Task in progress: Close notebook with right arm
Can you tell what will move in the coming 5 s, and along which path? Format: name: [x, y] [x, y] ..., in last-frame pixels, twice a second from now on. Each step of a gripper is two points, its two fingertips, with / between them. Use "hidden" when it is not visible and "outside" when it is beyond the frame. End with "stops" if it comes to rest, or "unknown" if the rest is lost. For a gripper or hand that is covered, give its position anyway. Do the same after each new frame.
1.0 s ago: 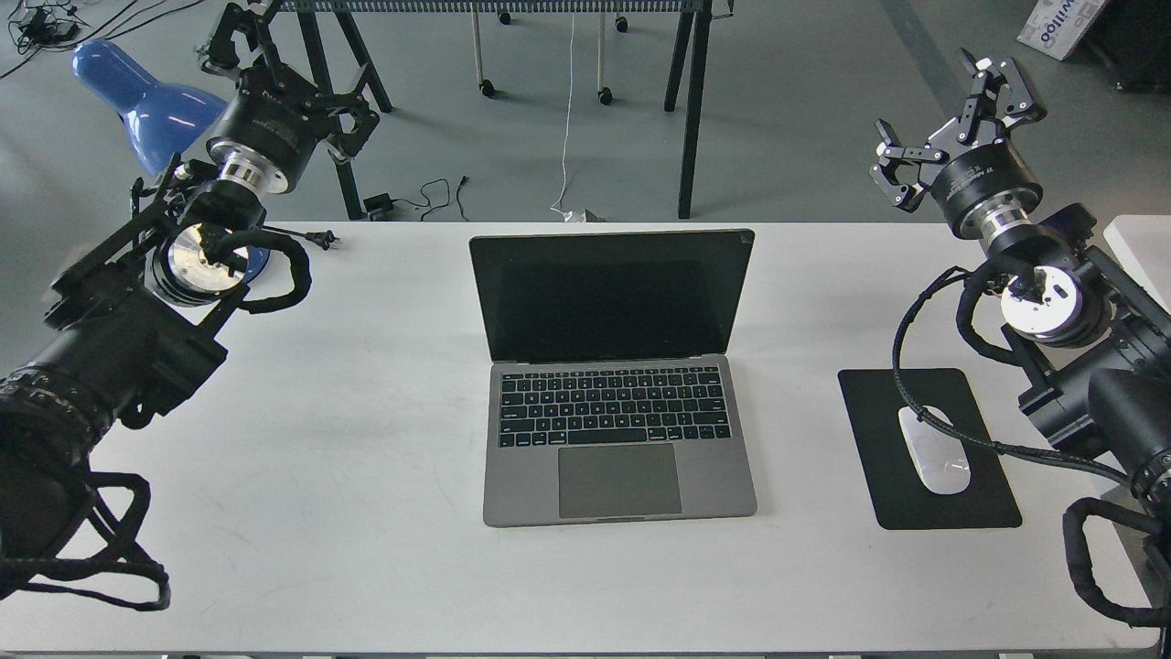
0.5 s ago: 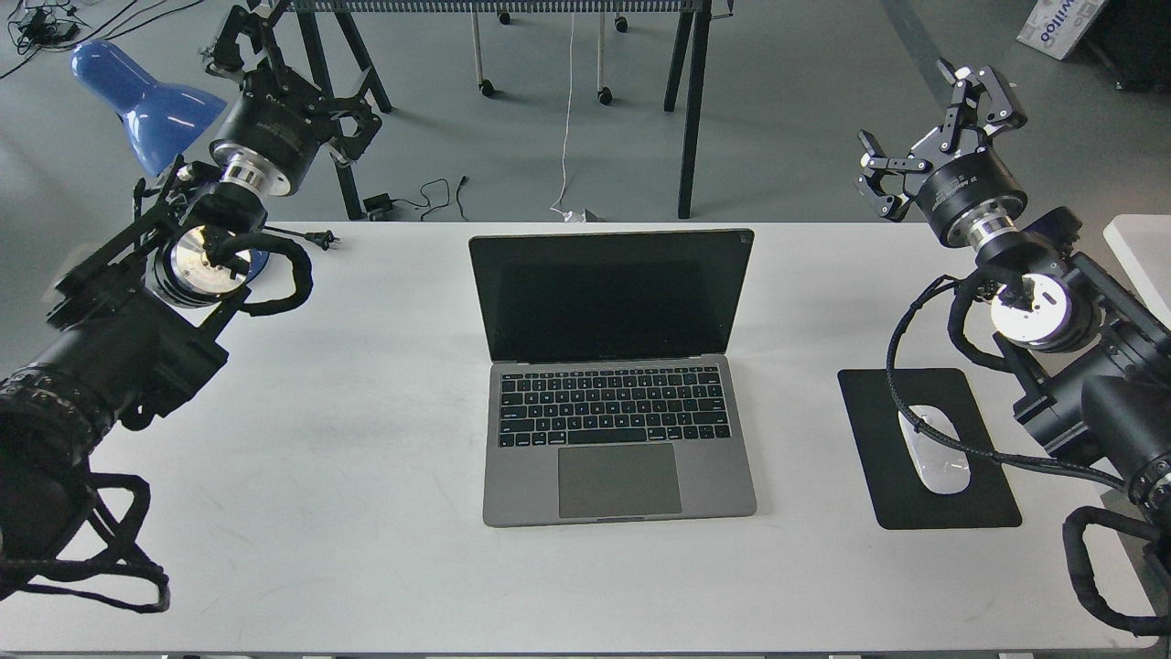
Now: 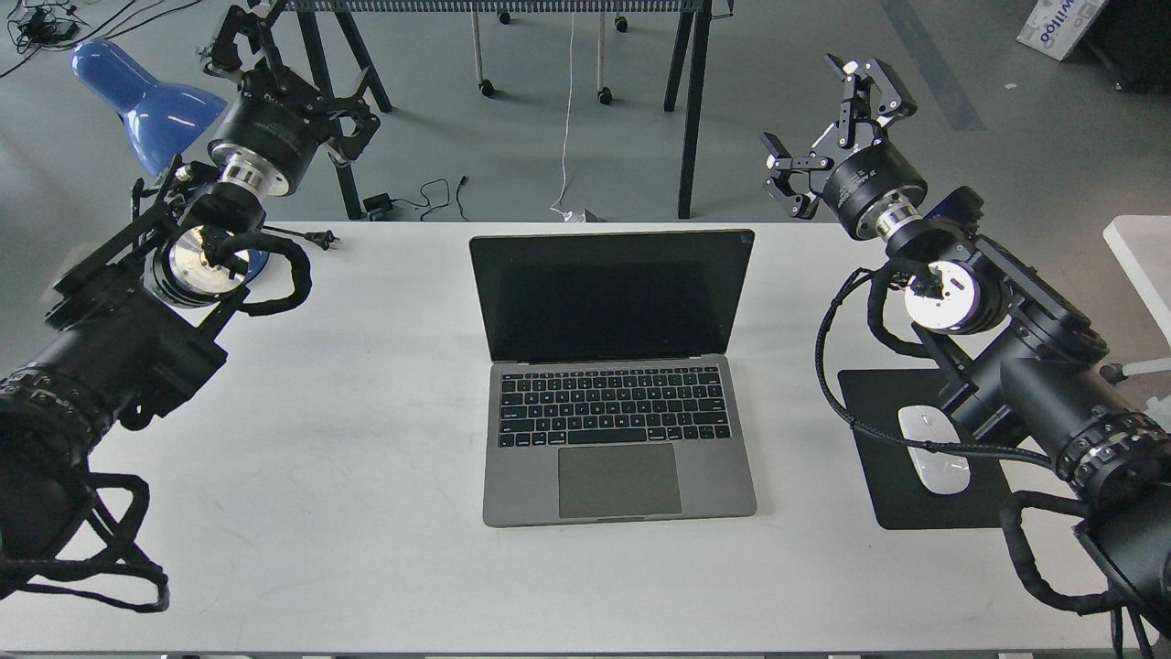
grey laptop: [615, 377] [615, 379] [616, 405] [617, 427] [618, 439] stops
robot's right gripper: [828, 57]/[769, 129] [766, 94]/[721, 165] [746, 126]/[706, 199] [734, 186]/[700, 259] [721, 261]/[693, 334] [710, 312]/[690, 383] [704, 358]/[693, 426] [713, 371]/[706, 438] [724, 269]/[704, 339] [891, 45]/[829, 123] unknown

